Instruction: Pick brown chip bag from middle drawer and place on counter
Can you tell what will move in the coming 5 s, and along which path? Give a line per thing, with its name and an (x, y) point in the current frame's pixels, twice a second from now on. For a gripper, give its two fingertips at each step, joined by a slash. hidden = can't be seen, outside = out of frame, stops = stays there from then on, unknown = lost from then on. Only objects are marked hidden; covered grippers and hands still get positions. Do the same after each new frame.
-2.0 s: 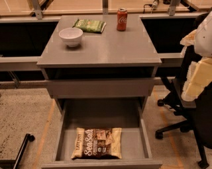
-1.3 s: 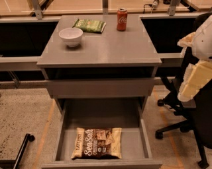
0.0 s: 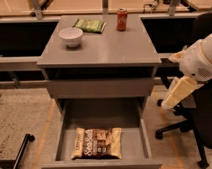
robot gripper: (165, 107)/(169, 59) (151, 118)/(157, 74) (146, 121)/(153, 80) (137, 124)/(144, 85) (123, 128)/(130, 92) (115, 133)/(124, 101) (113, 134)/(122, 103) (109, 136)/(118, 107) (108, 137)/(116, 111) (106, 139)/(114, 114) (103, 141)/(112, 118)

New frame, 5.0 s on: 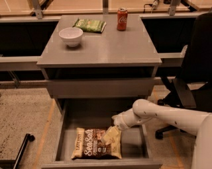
brown Sea Salt chip bag: (97, 143) (97, 143) (97, 143) (96, 145) (94, 148) (93, 149) (92, 149) (97, 141) (103, 129) (112, 112) (119, 89)
robot gripper: (103, 141)/(112, 118) (103, 141)/(112, 119) (100, 144)/(109, 121) (99, 145)/(107, 126) (97, 147)/(105, 130) (96, 147)/(103, 135) (97, 144)/(101, 138) (99, 137)/(102, 133) (104, 125)/(108, 122) (114, 107)/(118, 103) (123, 82)/(127, 78)

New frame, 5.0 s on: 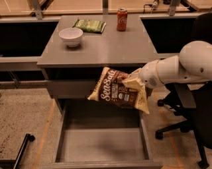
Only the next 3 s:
brown Sea Salt chip bag: (119, 89) (120, 87) (120, 73) (118, 56) (116, 43) (115, 30) (116, 18)
robot gripper: (123, 82)/(127, 78) (122, 80)/(127, 75) (120, 67)/(125, 60) (117, 49)/(122, 42) (115, 35)/(119, 27) (115, 22)/(120, 15) (118, 11)/(123, 3)

